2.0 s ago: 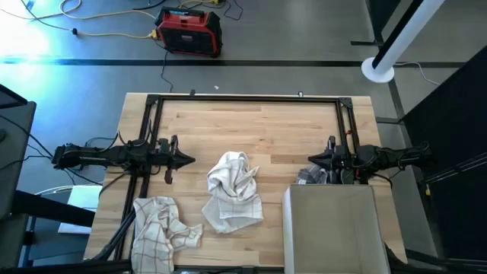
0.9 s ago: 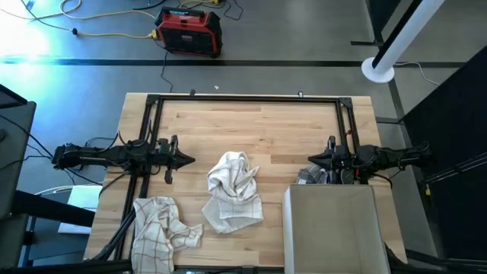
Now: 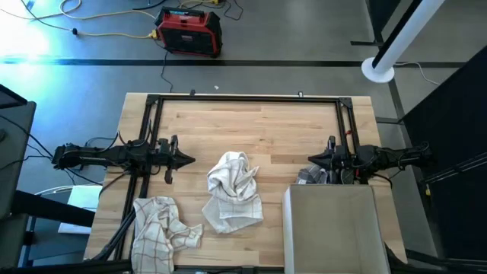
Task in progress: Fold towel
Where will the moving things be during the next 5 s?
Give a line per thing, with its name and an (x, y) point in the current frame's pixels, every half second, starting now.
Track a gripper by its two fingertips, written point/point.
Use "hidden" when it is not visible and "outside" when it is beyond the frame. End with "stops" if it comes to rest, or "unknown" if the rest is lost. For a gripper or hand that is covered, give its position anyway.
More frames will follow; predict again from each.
beige fabric box: (336, 231) (336, 231) (336, 231) (336, 231) (336, 231) (336, 231) (336, 231) (336, 231) (336, 231) (323, 213) (303, 184)
left gripper: (196, 160)/(196, 160) (195, 158)/(195, 158) (174, 135)/(174, 135) (193, 156)/(193, 156) (209, 170)/(209, 170) (211, 169)/(211, 169) (210, 170)/(210, 170) (207, 172)/(207, 172) (205, 174)/(205, 174) (202, 173)/(202, 173) (198, 170)/(198, 170)
right gripper: (307, 158)/(307, 158) (308, 155)/(308, 155) (348, 125)/(348, 125) (332, 150)/(333, 147) (319, 170)/(319, 161) (322, 178)/(319, 163) (332, 184)/(328, 168) (337, 186)/(334, 174) (342, 186)/(340, 180) (340, 171)/(340, 168) (335, 145)/(336, 143)

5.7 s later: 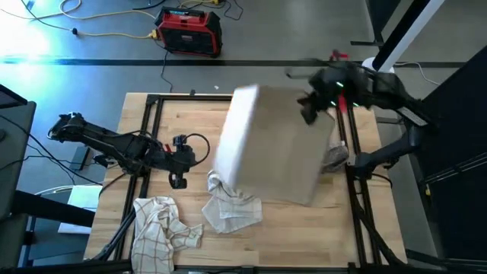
beige fabric box: (274, 144) (250, 99) (241, 91) (244, 93) (249, 95) stops
left gripper: (193, 167)/(193, 167) (173, 161)/(173, 161) (165, 161)/(165, 161) (164, 162)/(164, 162) (164, 163)/(164, 163) (167, 163)/(167, 163) (188, 170)/(188, 170) (204, 167)/(204, 167) (210, 162)/(210, 162) (210, 167)/(210, 167) (209, 174)/(209, 174)
right gripper: (329, 110)/(331, 109) (296, 87)/(298, 86) (278, 86)/(281, 86) (279, 89)/(283, 89) (280, 84)/(289, 84) (287, 82)/(300, 80) (294, 124)/(300, 112) (291, 162)/(289, 146) (291, 166)/(292, 153) (302, 163)/(304, 154) (316, 158)/(317, 155)

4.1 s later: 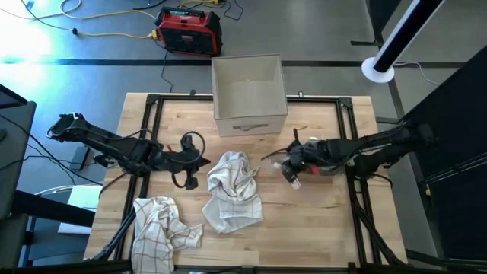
white checked towel: (233, 193) (233, 193) (233, 193) (233, 193) (233, 193) (233, 193) (233, 193) (234, 192) (243, 185) (241, 191) (241, 196)
gray plaid towel: (316, 158) (321, 158) (326, 157) stops
left gripper: (211, 161)/(211, 161) (210, 168)/(210, 168) (209, 174)/(209, 174) (204, 171)/(204, 171) (200, 167)/(200, 167) stops
right gripper: (291, 166)/(293, 154) (305, 162)/(307, 155) (316, 158)/(318, 154) (298, 172)/(298, 165) (272, 191)/(269, 182) (259, 186)/(257, 178) (246, 181)/(245, 174) (252, 155)/(252, 152) (259, 132)/(259, 131) (245, 164)/(244, 161) (231, 191)/(230, 186)

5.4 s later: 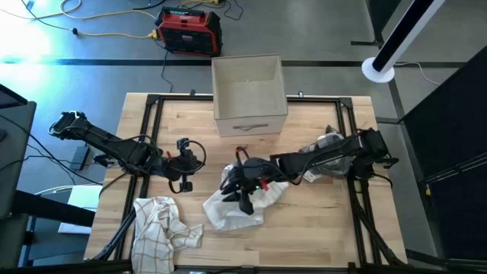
white checked towel: (243, 196) (244, 193) (245, 193) (245, 193) (245, 193) (245, 191) (250, 183) (250, 184) stops
left gripper: (202, 166)/(202, 166) (202, 166)/(202, 166) (202, 166)/(202, 166) (202, 166)/(202, 166) (202, 166)/(202, 166) (204, 175)/(204, 175) (211, 186)/(211, 184) (215, 208)/(210, 201) (220, 224)/(210, 214) (224, 220)/(211, 210) (222, 214)/(210, 206)
right gripper: (223, 201)/(221, 191) (266, 170)/(263, 158) (274, 169)/(272, 157) (282, 167)/(282, 155) (280, 161)/(280, 155) (285, 151)/(285, 148) (295, 141)/(295, 138) (294, 145)/(294, 143) (293, 151)/(293, 149) (294, 157)/(294, 155) (294, 156)/(294, 154)

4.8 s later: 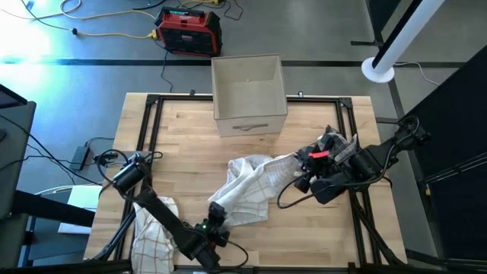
white checked towel: (250, 188) (250, 188) (250, 187) (247, 186) (243, 185) (240, 163) (242, 162) (244, 184) (250, 179) (258, 159) (256, 184)
left gripper: (223, 216)/(210, 207) (220, 210)/(210, 204) (214, 202)/(212, 201) (207, 186)/(205, 184) (199, 169)/(198, 167) (182, 132)/(181, 130) (174, 141)/(173, 139) (164, 163)/(163, 162) (139, 130)/(138, 128) (134, 114)/(133, 112) (121, 165)/(121, 163)
right gripper: (294, 157)/(294, 155) (294, 155)/(294, 153) (294, 155)/(294, 153) (293, 158)/(293, 155) (293, 160)/(293, 158) (302, 135)/(302, 133) (311, 150)/(311, 147) (330, 177)/(330, 174) (369, 148)/(369, 146) (376, 124)/(376, 122) (389, 186)/(389, 184)

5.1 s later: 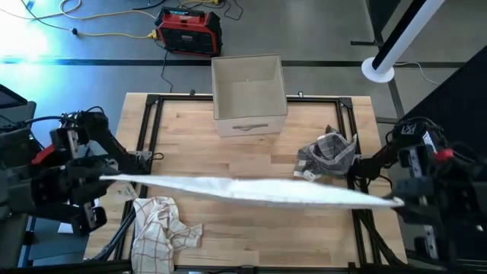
white checked towel: (255, 192) (268, 198) (267, 179) (268, 167) (268, 171) (268, 183) (268, 187) (267, 188) (267, 189) (265, 193) (263, 197)
left gripper: (118, 179)/(118, 177) (121, 155)/(120, 152) (146, 126)/(145, 124) (171, 118)/(170, 116) (185, 125)/(184, 123) (200, 151)/(200, 149) (213, 161)/(213, 159) (214, 161)/(214, 159) (212, 172)/(212, 171) (210, 186)/(210, 185) (208, 200)/(208, 198)
right gripper: (393, 203)/(393, 201) (421, 174)/(421, 171) (397, 129)/(397, 127) (368, 124)/(368, 122) (351, 129)/(351, 126) (337, 139)/(337, 136) (328, 144)/(328, 141) (313, 148)/(313, 145) (308, 149)/(308, 146) (302, 168)/(302, 166) (297, 187)/(297, 185)

